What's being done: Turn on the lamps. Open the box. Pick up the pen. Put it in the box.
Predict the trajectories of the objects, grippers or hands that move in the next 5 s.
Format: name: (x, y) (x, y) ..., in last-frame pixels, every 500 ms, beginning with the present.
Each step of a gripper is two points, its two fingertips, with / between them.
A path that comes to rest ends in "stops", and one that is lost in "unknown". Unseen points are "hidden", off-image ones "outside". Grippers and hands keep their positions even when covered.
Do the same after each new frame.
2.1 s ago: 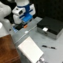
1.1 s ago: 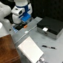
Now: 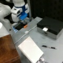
gripper: (20, 23)/(25, 18) (18, 24)/(23, 20) (19, 26)/(24, 22) (19, 26)/(24, 22) (21, 25)/(22, 24) (22, 25)/(22, 25) (23, 27)/(23, 27) (24, 29)/(24, 29) (25, 30)/(25, 30) (25, 31)/(25, 31) (25, 33)/(25, 33)

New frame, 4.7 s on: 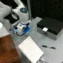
gripper: (25, 32)/(25, 32) (25, 33)/(25, 33) (26, 34)/(26, 34) (26, 33)/(26, 33) (25, 32)/(25, 32) (25, 31)/(25, 31) (24, 29)/(24, 29) (24, 27)/(24, 27) (24, 25)/(24, 25) (22, 25)/(26, 23) (23, 26)/(28, 22)

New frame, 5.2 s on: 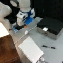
gripper: (24, 26)/(30, 22) (31, 27)/(37, 22) (35, 28)/(40, 23) (38, 30)/(43, 25) (40, 30)/(46, 25) (41, 32)/(46, 26) (42, 34)/(46, 27) (44, 33)/(47, 26) (44, 32)/(46, 25) (44, 31)/(46, 24) (43, 33)/(46, 26)

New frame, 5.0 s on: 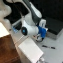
black hinged box lid with white tab: (51, 24) (51, 24) (51, 24) (51, 24) (51, 24) (51, 24) (51, 24) (52, 23) (52, 21) (53, 18) (54, 16)
gripper: (43, 33)/(46, 26) (44, 33)/(46, 26) (45, 33)/(47, 25) (45, 32)/(47, 25) (45, 32)/(48, 25) (46, 30)/(48, 27) (47, 29)/(47, 28) (47, 28)/(48, 28) (48, 25)/(48, 24) (49, 20)/(50, 20) (52, 16)/(52, 15)

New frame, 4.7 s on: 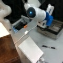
black hinged box lid with white tab: (53, 17) (54, 15) (55, 13) (56, 12) (56, 12) (57, 12) (58, 12) (59, 12) stops
gripper: (50, 19)/(50, 18) (53, 14)/(53, 13) (56, 7)/(57, 7) (57, 6)/(58, 6) (59, 8)/(61, 3) (59, 8)/outside (59, 8)/outside (58, 7)/outside (57, 7)/outside (54, 10)/(57, 1) (50, 15)/(54, 6)

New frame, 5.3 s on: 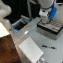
gripper: (49, 17)/(53, 9) (46, 22)/(50, 15) (45, 26)/(49, 20) (46, 29)/(50, 23) (48, 33)/(48, 27) (49, 35)/(47, 29) (49, 38)/(45, 32) (49, 41)/(45, 35) (50, 44)/(47, 37) (51, 46)/(47, 39) (51, 48)/(48, 42)

